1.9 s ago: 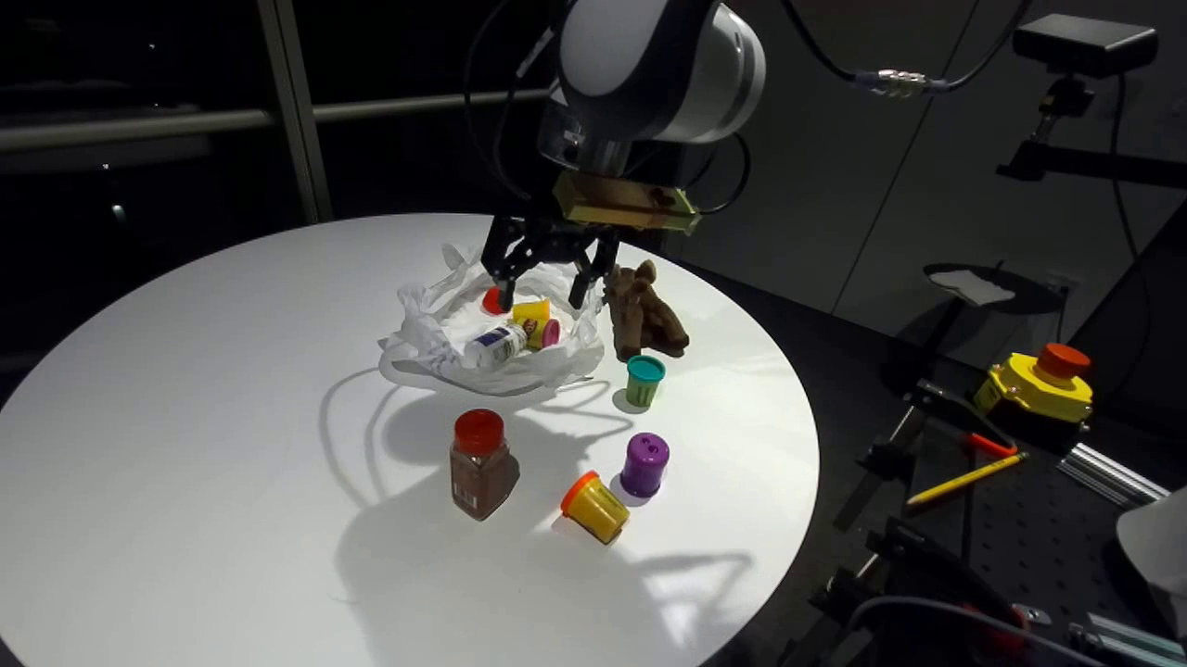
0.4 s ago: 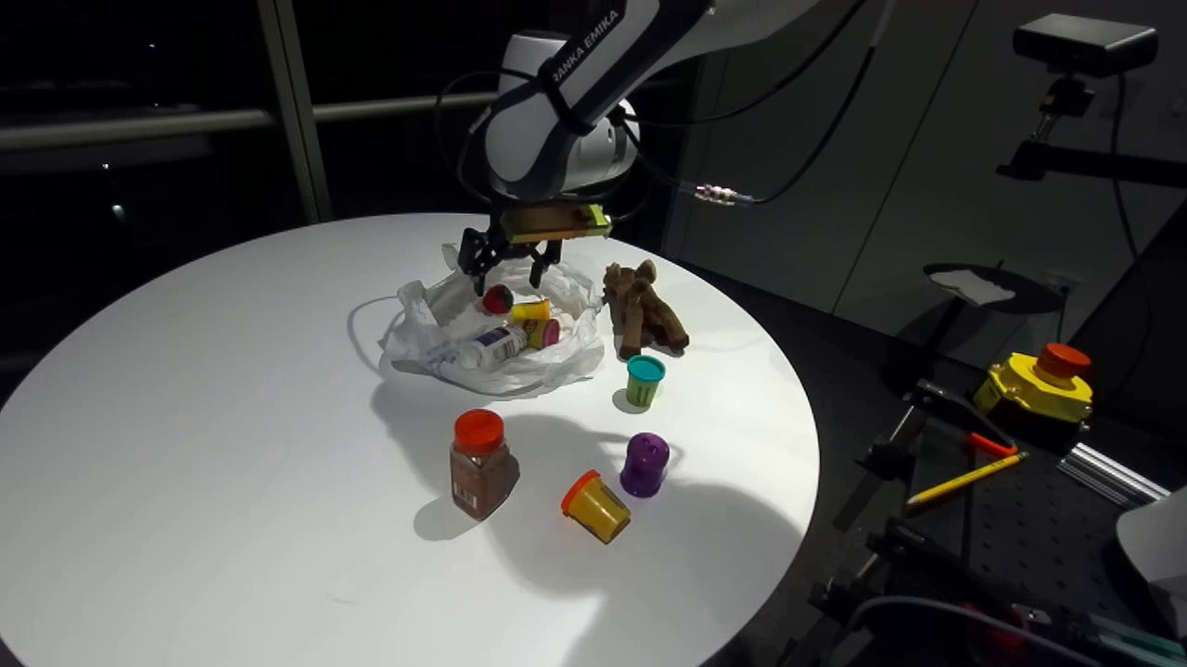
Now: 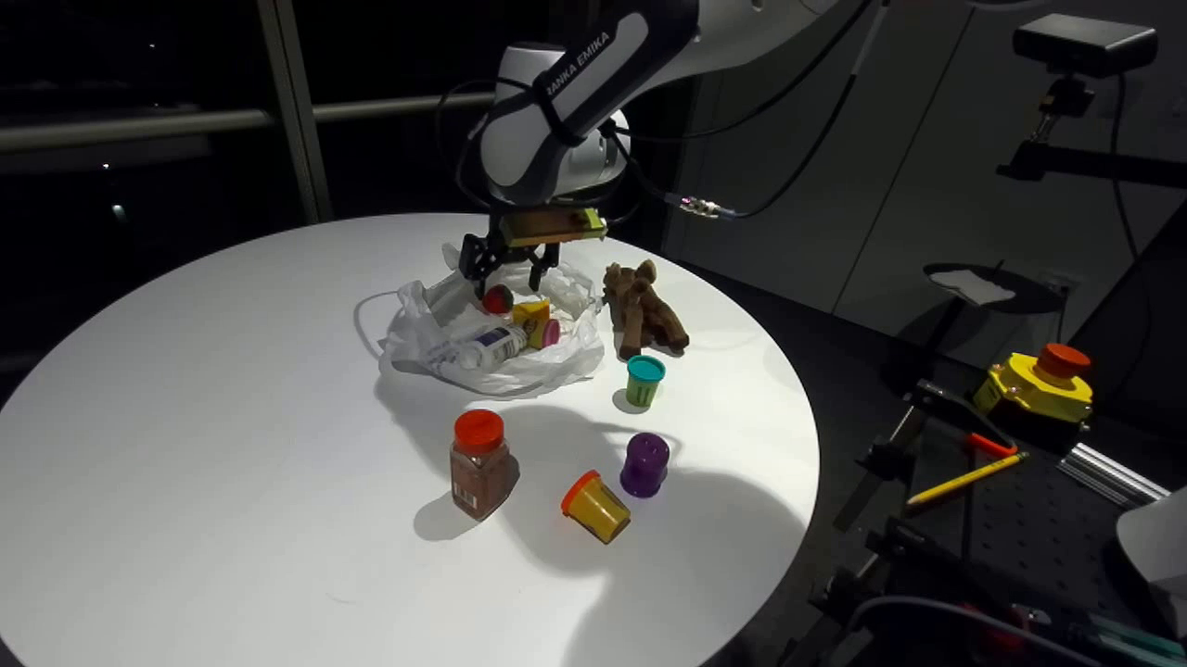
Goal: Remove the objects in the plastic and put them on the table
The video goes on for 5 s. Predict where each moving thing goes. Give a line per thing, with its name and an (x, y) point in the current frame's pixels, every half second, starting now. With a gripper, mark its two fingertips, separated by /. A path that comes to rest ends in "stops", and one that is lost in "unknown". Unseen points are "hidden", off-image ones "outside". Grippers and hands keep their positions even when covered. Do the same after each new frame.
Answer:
red toy strawberry: (497, 300) (497, 300) (493, 298) (491, 284) (492, 265) (525, 293) (554, 382) (553, 442) (540, 427) stops
gripper: (532, 288)/(482, 297) (525, 300)/(481, 309) (511, 301)/(486, 307) (508, 286)/(482, 291) (510, 268)/(481, 272) (547, 296)/(517, 301) (587, 392)/(556, 402) (571, 445)/(539, 460) (561, 422)/(531, 436) (566, 438)/(537, 455) (557, 388)/(499, 412)

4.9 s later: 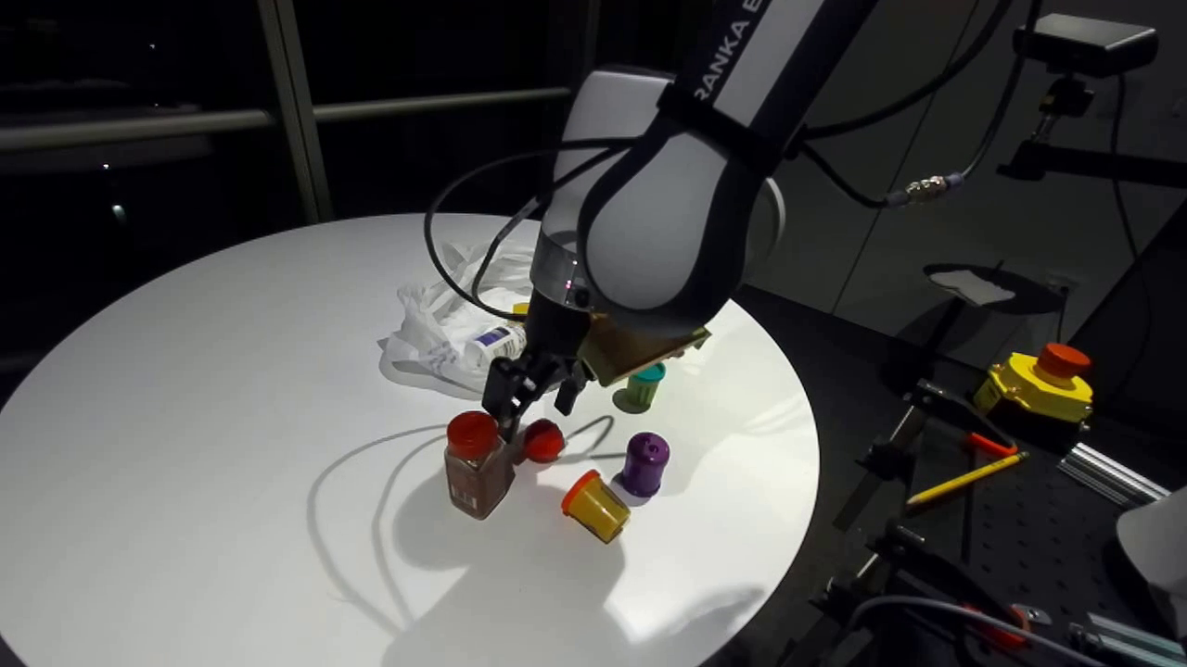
red toy strawberry: (542, 441) (552, 406) (559, 403) (566, 402) (577, 402) (581, 405) (579, 408) (576, 411) (574, 413) (577, 409) hidden
white bottle with purple label: (495, 346) (495, 346) (495, 346) (495, 346) (492, 346) (489, 345) (483, 342) (465, 316) (415, 309) (383, 380) hidden
gripper: (558, 412)/(507, 438) (565, 327)/(502, 336) (563, 298)/(504, 308) (546, 332)/(482, 332) (522, 327)/(458, 309) (512, 344)/(454, 319) (504, 350)/(470, 334) (494, 323)/(464, 309) (436, 290)/(395, 281) (404, 370)/(355, 380) (376, 375)/(325, 393)

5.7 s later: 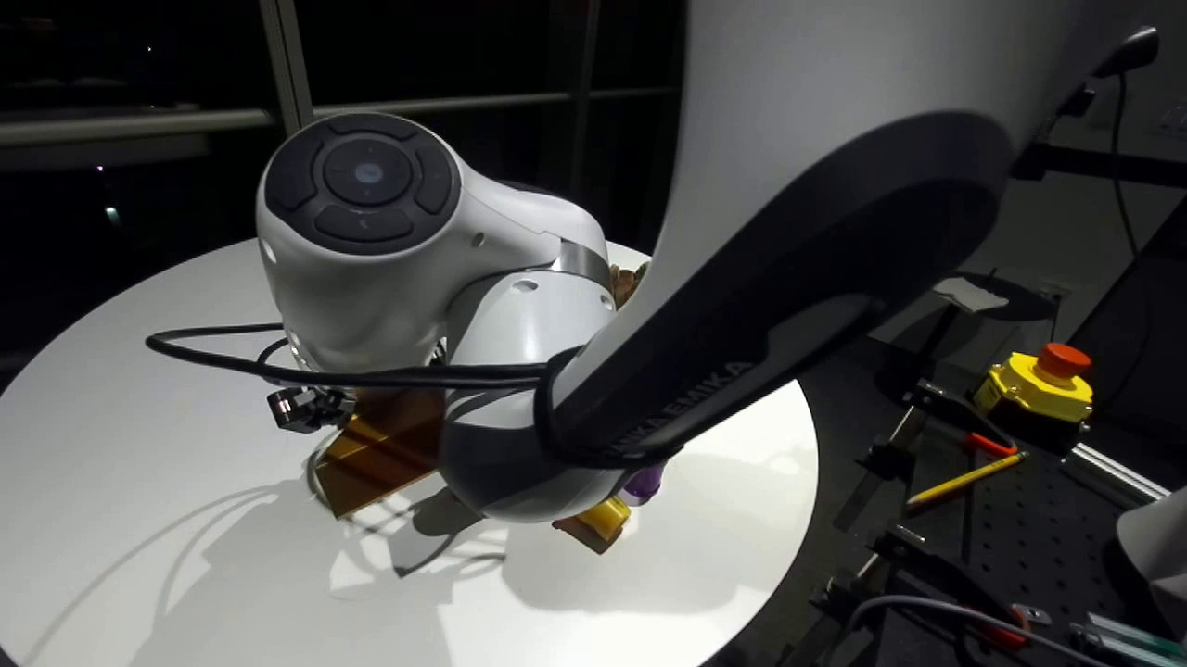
yellow tub with pink lid: hidden hidden hidden (538, 333) (538, 333) (538, 333) (538, 333) (538, 332) (537, 328) (538, 304) (571, 290)
gripper: (386, 400)/(338, 420) (406, 408)/(353, 431) (415, 373)/(333, 405) (453, 294)/(379, 325) (547, 297)/(497, 327) (588, 295)/(555, 324) (559, 310)/(524, 338) (564, 315)/(528, 342) (557, 321)/(535, 336) (552, 305)/(529, 319) (589, 263)/(565, 275)

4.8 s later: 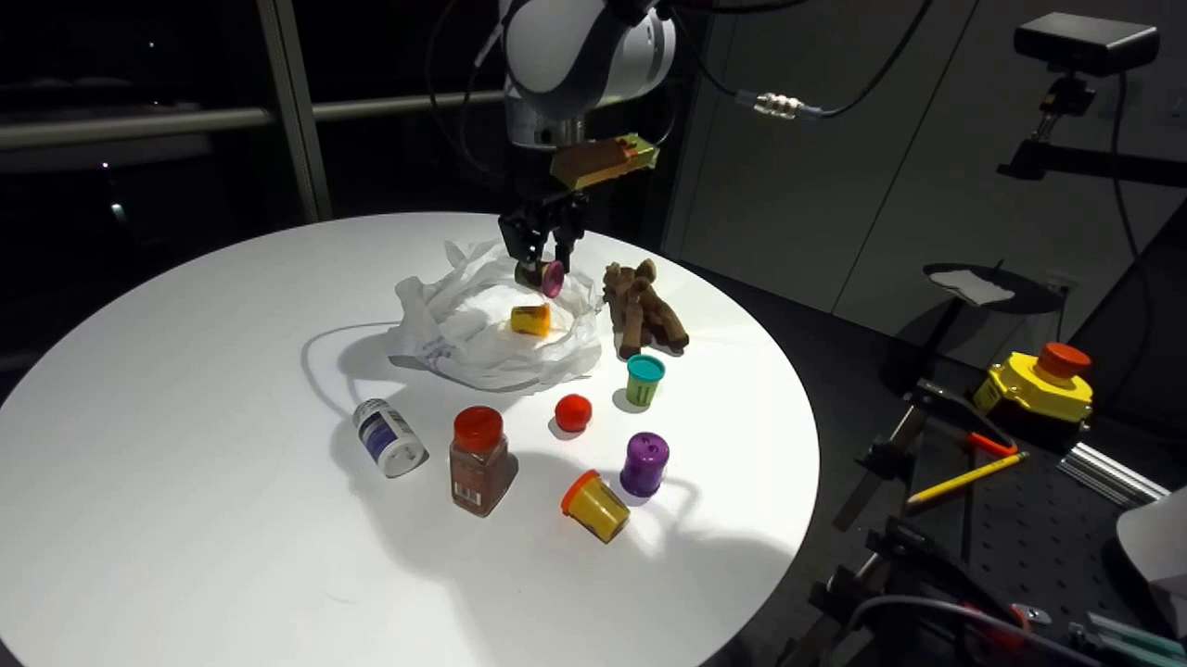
yellow tub with pink lid: (540, 276) (619, 311) (698, 346) (738, 383) (718, 397) (715, 400) (718, 411) stops
gripper: (561, 272)/(537, 284) (676, 285)/(651, 299) (804, 326)/(779, 343) (758, 378)/(733, 395) (741, 392)/(717, 410) (733, 383)/(705, 402) (716, 356)/(670, 383) (691, 307)/(642, 331) (599, 284)/(551, 305) (563, 291)/(526, 320) (551, 285)/(520, 316)

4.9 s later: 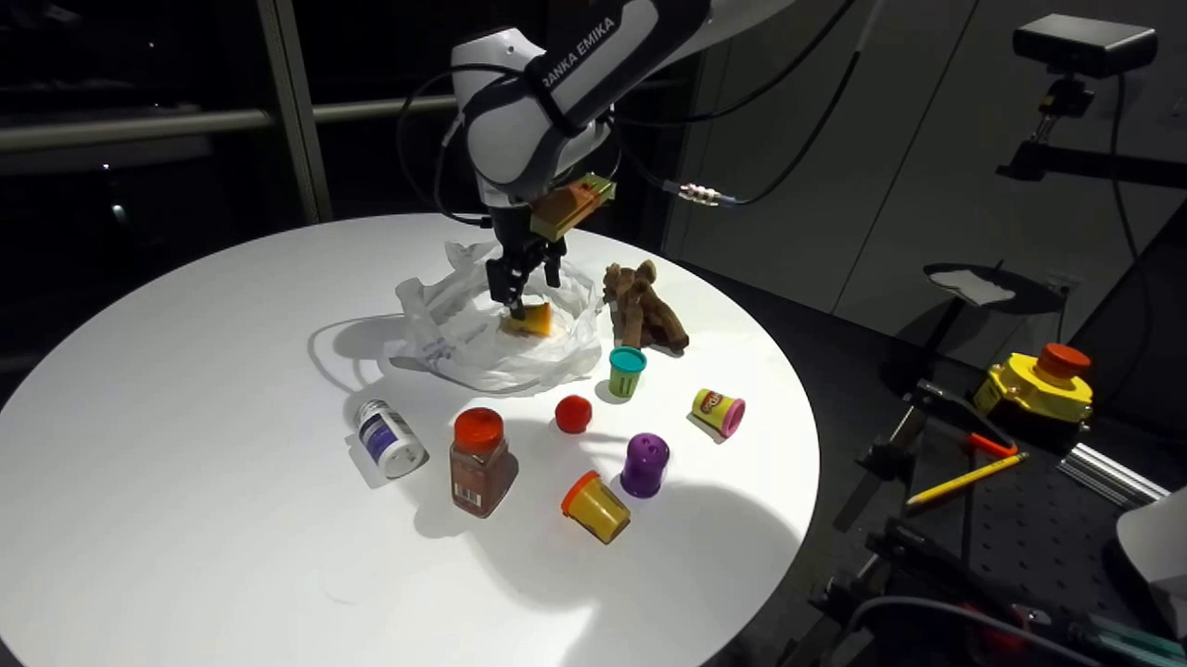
yellow tub with light orange lid: (530, 319) (532, 319) (540, 289) (551, 252) (576, 225) (633, 279) (683, 308) (702, 323) (696, 344) (688, 344) (678, 339)
gripper: (553, 285)/(522, 316) (549, 293)/(521, 324) (547, 304)/(532, 322) (546, 268)/(531, 282) (588, 221)/(568, 233) (644, 282)/(621, 292) (702, 309)/(678, 315) (714, 321)/(690, 327) (709, 347)/(685, 353) (701, 335)/(677, 341) (697, 321)/(656, 331)

